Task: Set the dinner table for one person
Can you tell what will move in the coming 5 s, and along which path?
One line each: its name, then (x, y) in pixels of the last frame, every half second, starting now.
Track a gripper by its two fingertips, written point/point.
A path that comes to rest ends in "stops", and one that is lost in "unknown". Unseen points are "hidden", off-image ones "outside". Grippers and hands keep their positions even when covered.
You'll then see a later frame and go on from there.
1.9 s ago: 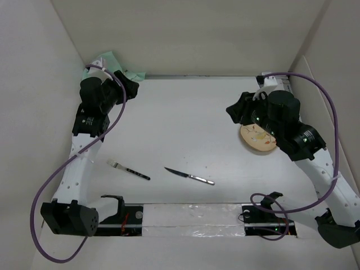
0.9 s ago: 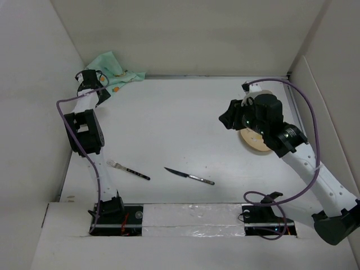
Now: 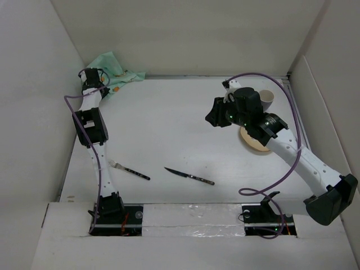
green cartoon placemat: (111, 73) (140, 94) (179, 108) (179, 109) (179, 109) (179, 109) (177, 109) (177, 108) (176, 74) (175, 92) (181, 124)
robot's left gripper: (106, 95)/(107, 94) (172, 96)/(173, 95) (188, 112)/(195, 110) (174, 115)/(184, 117) (175, 116)/(186, 122) (177, 119)/(178, 120) (154, 110)/(156, 110) (150, 118)/(152, 117) (114, 43)/(116, 41) (84, 60)/(86, 58) (132, 88)/(134, 87)
robot's right gripper: (205, 118)/(210, 117) (212, 112)/(220, 112) (226, 121)/(226, 121) (216, 121)/(224, 124) (220, 113)/(229, 118) (220, 113)/(227, 117) (220, 115)/(227, 120) (220, 118)/(220, 118) (237, 54)/(237, 54) (266, 65)/(266, 65) (231, 82)/(231, 82)

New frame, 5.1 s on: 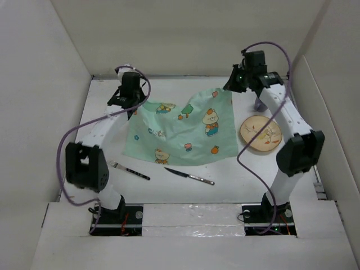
beige patterned plate: (261, 133) (261, 133) (261, 133) (261, 133) (261, 133) (261, 128) (230, 123) (186, 126) (174, 123) (175, 124) (176, 127)
robot's left gripper: (138, 95)/(139, 94) (133, 93)/(149, 87) (141, 123)/(143, 122) (179, 119)/(181, 119) (174, 121)/(179, 121) (171, 119)/(177, 120) (180, 110)/(186, 111) (152, 87)/(163, 86) (146, 104)/(157, 102) (147, 106)/(158, 105) (148, 107)/(159, 106)
robot's right gripper: (225, 88)/(225, 88) (215, 89)/(226, 94) (228, 121)/(228, 121) (269, 137)/(274, 147) (270, 145)/(274, 155) (270, 141)/(270, 141) (275, 131)/(275, 131) (201, 129)/(201, 129) (189, 126)/(189, 126) (190, 127)/(190, 127) (190, 125)/(196, 129)

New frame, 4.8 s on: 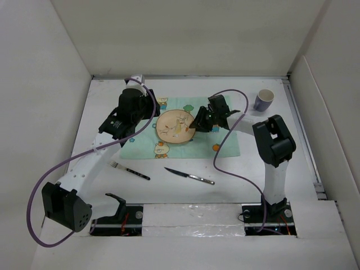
purple mug: (264, 101) (264, 101) (264, 101) (263, 100) (229, 85) (223, 93) (222, 100) stops
robot's left gripper: (148, 107)/(159, 105) (149, 107)/(157, 106) (153, 109)/(158, 109) (152, 110)/(158, 110) (153, 111)/(159, 111) (153, 111)/(159, 111) (153, 111)/(159, 111) (156, 108)/(158, 108) (153, 99)/(159, 99) (151, 91)/(158, 91) (145, 92)/(152, 92)
robot's right gripper: (189, 127)/(193, 129) (214, 111)/(214, 111) (272, 87)/(281, 94) (271, 106)/(271, 106) (241, 83)/(242, 83) (229, 100)/(230, 100) (230, 98)/(232, 98) (234, 85)/(234, 85) (201, 163)/(209, 159) (192, 183)/(201, 176) (194, 179)/(195, 179)

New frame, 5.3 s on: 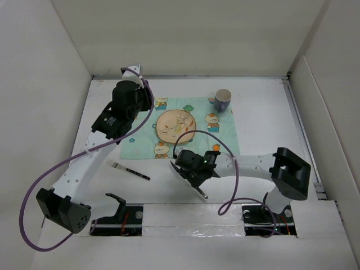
table knife: (188, 180) (201, 126) (209, 126) stops
black-handled fork: (128, 170) (128, 170) (128, 170) (128, 170) (128, 170) (128, 170) (128, 170) (129, 169) (130, 169) (128, 140) (140, 121)
robot's left gripper: (145, 96)/(153, 95) (147, 98)/(154, 97) (145, 116)/(150, 114) (142, 123)/(148, 121) (137, 135)/(144, 131) (135, 174)/(142, 166) (132, 177)/(139, 169) (136, 176)/(142, 168) (139, 174)/(141, 172) (133, 144)/(135, 141) (139, 126)/(141, 125)
robot's right gripper: (194, 183)/(194, 183) (198, 126)/(198, 126) (211, 131)/(211, 131) (210, 132)/(210, 132) (204, 128)/(212, 128) (204, 137)/(212, 136) (203, 142)/(211, 140) (206, 137)/(213, 134) (207, 134)/(215, 132) (207, 135)/(214, 133) (215, 134)/(219, 134)

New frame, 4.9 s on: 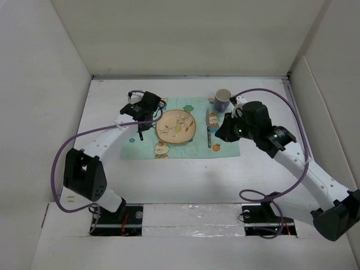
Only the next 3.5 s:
black-handled fork: (139, 121) (145, 123) (147, 125) (146, 130) stops
robot's left gripper: (138, 128)/(141, 127) (143, 129)/(146, 129) (146, 132)/(149, 132) (145, 137)/(147, 137) (143, 137)/(147, 137) (132, 106)/(150, 104) (74, 88)/(99, 70) unknown
robot's right gripper: (215, 134)/(216, 134) (220, 134)/(227, 134) (221, 133)/(228, 133) (223, 131)/(231, 132) (225, 130)/(233, 131) (228, 122)/(228, 122) (296, 70)/(307, 75) unknown

